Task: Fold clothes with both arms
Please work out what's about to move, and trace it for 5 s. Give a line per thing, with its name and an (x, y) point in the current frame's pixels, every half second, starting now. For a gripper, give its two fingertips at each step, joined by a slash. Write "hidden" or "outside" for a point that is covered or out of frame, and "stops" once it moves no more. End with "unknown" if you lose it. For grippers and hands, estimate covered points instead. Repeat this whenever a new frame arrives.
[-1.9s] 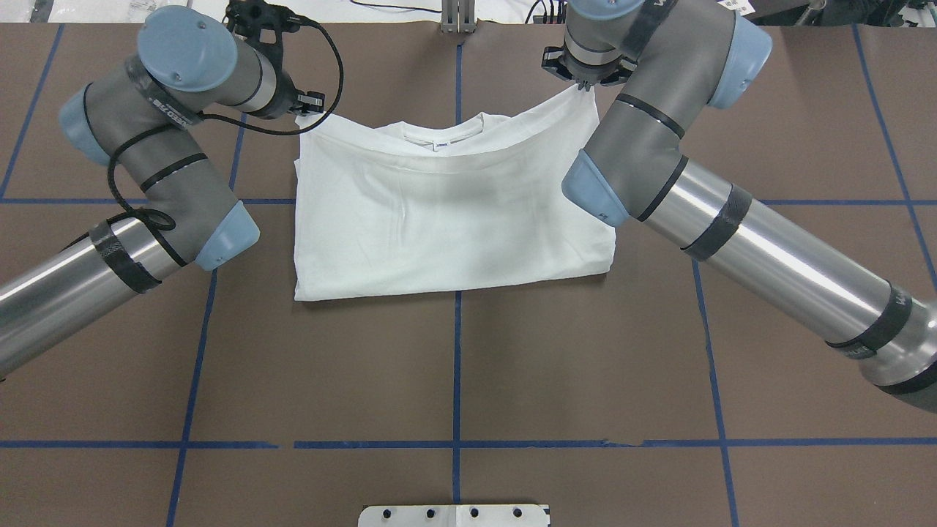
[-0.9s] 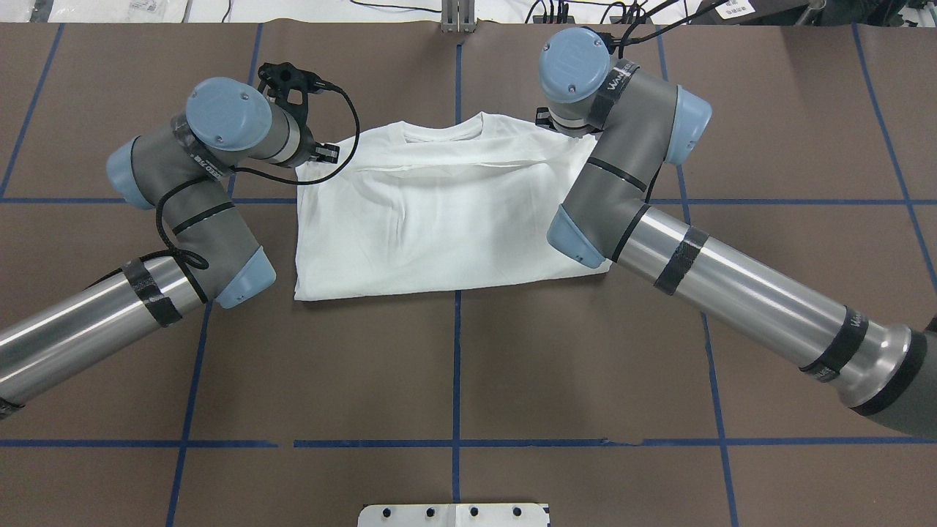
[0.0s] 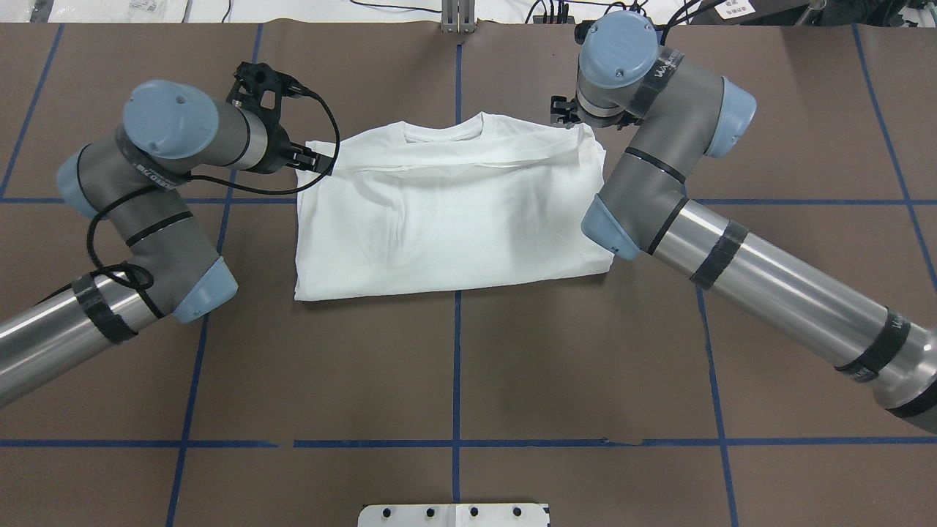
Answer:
white T-shirt: (454, 208) (454, 208) (454, 208) (454, 208) (454, 208) (454, 208) (447, 206) (404, 197) (358, 174) (350, 169) (350, 168)
robot's left gripper: (288, 153)/(327, 166) (266, 220)/(313, 234) (275, 266)/(322, 279) (280, 277)/(326, 290) (287, 285)/(330, 297) (310, 291)/(312, 292) (299, 281)/(301, 282) (225, 181)/(226, 181) (222, 83)/(224, 83) (226, 59)/(249, 69) (202, 61)/(248, 82)
robot's right gripper: (570, 124)/(613, 125) (576, 128)/(629, 128) (577, 128)/(630, 128) (576, 128)/(629, 128) (575, 129)/(628, 129) (575, 129)/(628, 130) (574, 130)/(627, 130) (572, 131)/(625, 132) (567, 131)/(620, 131) (544, 133)/(596, 139) (480, 116)/(528, 134)

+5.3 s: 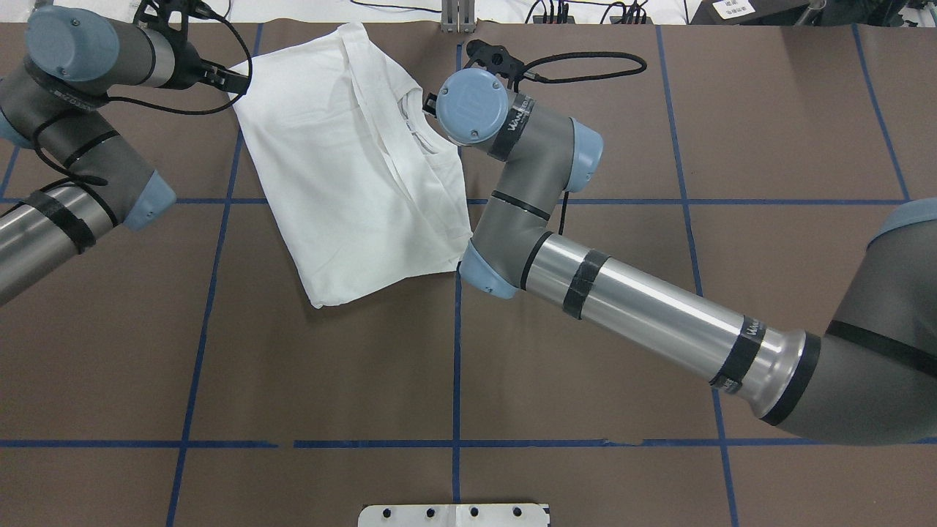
white T-shirt: (350, 168) (350, 168) (350, 168) (350, 168) (350, 168) (375, 179) (422, 199) (433, 205) (444, 210) stops
robot's right gripper: (447, 117)/(491, 139) (429, 130)/(470, 150) (434, 140)/(468, 156) (438, 148)/(465, 159) (449, 154)/(453, 156) (464, 166)/(466, 166) (532, 216)/(535, 216) (517, 216)/(551, 224) (459, 182)/(511, 189) (467, 201)/(517, 200) (487, 217)/(535, 209)

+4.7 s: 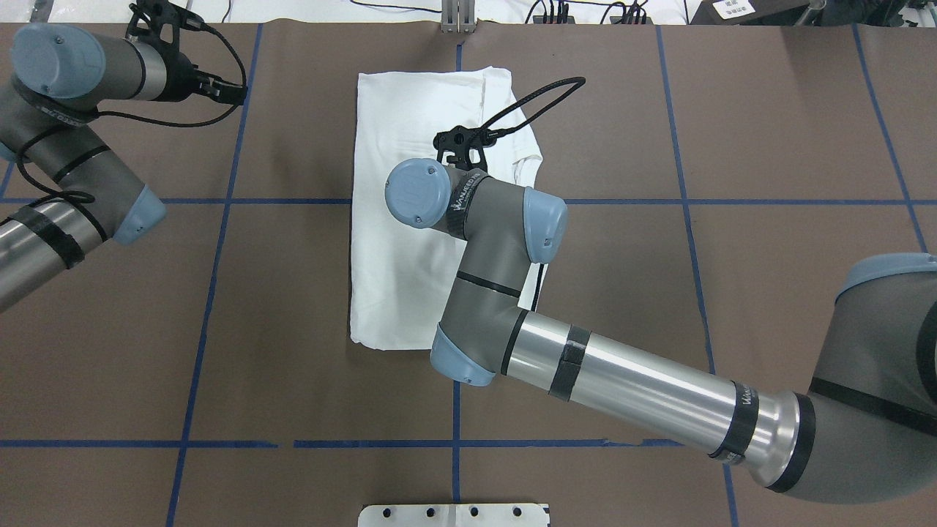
robot's left gripper: (200, 72)/(245, 93) (202, 74)/(247, 94) (200, 76)/(246, 97) (197, 81)/(242, 102) (196, 83)/(241, 103) (196, 83)/(241, 104) (196, 83)/(241, 103) (195, 83)/(241, 104) (188, 91)/(233, 111) stops
robot's right gripper: (473, 209)/(522, 206) (508, 218)/(555, 205) (596, 222)/(646, 203) (566, 226)/(621, 215) (476, 271)/(530, 270) (463, 294)/(509, 287) (470, 301)/(502, 293) (467, 311)/(498, 302) (479, 310)/(492, 306) (506, 302)/(507, 302) (561, 326)/(563, 326)

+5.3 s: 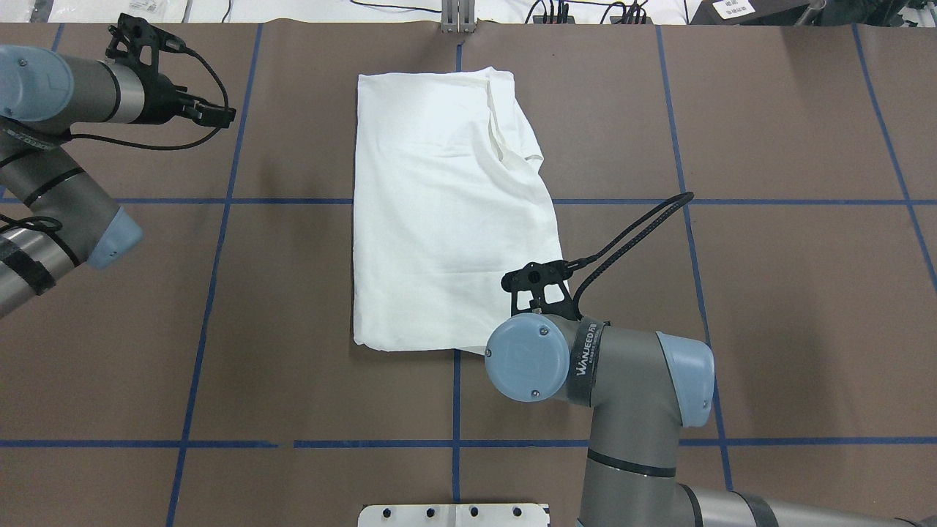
robot's left gripper: (189, 95)/(234, 115) (191, 96)/(235, 116) (193, 95)/(238, 115) (195, 90)/(240, 111) (188, 93)/(233, 114) (186, 94)/(231, 115) (183, 97)/(227, 118) (188, 106)/(230, 128) (191, 123)/(232, 142) (194, 129)/(235, 146) (196, 133)/(237, 149)
robot's right gripper: (558, 339)/(578, 335) (531, 302)/(589, 293) (511, 203)/(566, 197) (501, 147)/(551, 146) (500, 141)/(549, 141) (533, 128)/(582, 122) (524, 111)/(575, 110) (466, 104)/(517, 109) (448, 114)/(497, 116) (462, 123)/(510, 114) (487, 127)/(534, 113)

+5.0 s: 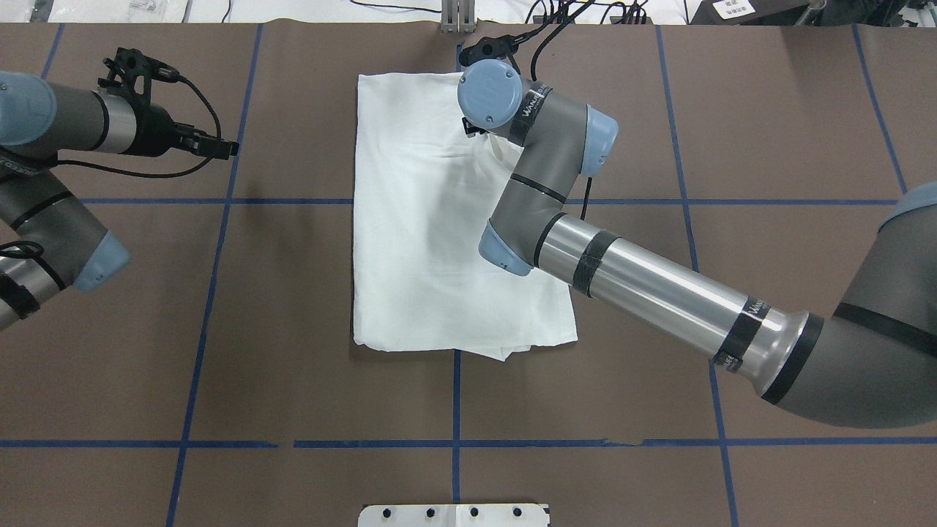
robot's left gripper: (196, 133)/(237, 149) (197, 133)/(238, 150) (197, 133)/(238, 149) (199, 132)/(240, 148) (213, 137)/(253, 149) (234, 209)/(272, 217) (292, 301)/(340, 305) (334, 324)/(386, 328) (337, 323)/(386, 326) (352, 322)/(387, 325) (357, 322)/(384, 324)
robot's right gripper: (487, 127)/(534, 114) (494, 136)/(540, 122) (518, 139)/(563, 121) (594, 127)/(639, 104) (593, 127)/(644, 112) (596, 217)/(653, 218) (573, 295)/(631, 306) (569, 303)/(627, 314) stops

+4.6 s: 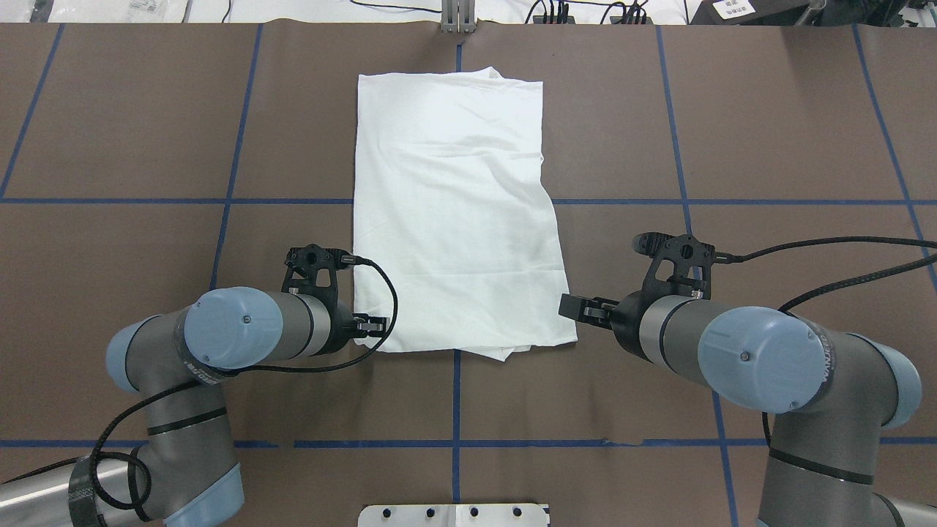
robot's left gripper: (355, 323)/(386, 325) (357, 322)/(384, 324) (359, 325)/(382, 326) (360, 326)/(382, 328) (372, 326)/(374, 326) stops
robot's right gripper: (569, 304)/(627, 315) (569, 304)/(627, 315) (570, 304)/(627, 315) (570, 305)/(628, 317) (552, 311)/(603, 334) (525, 311)/(564, 344) (517, 314)/(552, 349) (507, 314)/(540, 348) (510, 319)/(532, 342) (512, 323)/(528, 339) (505, 324)/(538, 357)

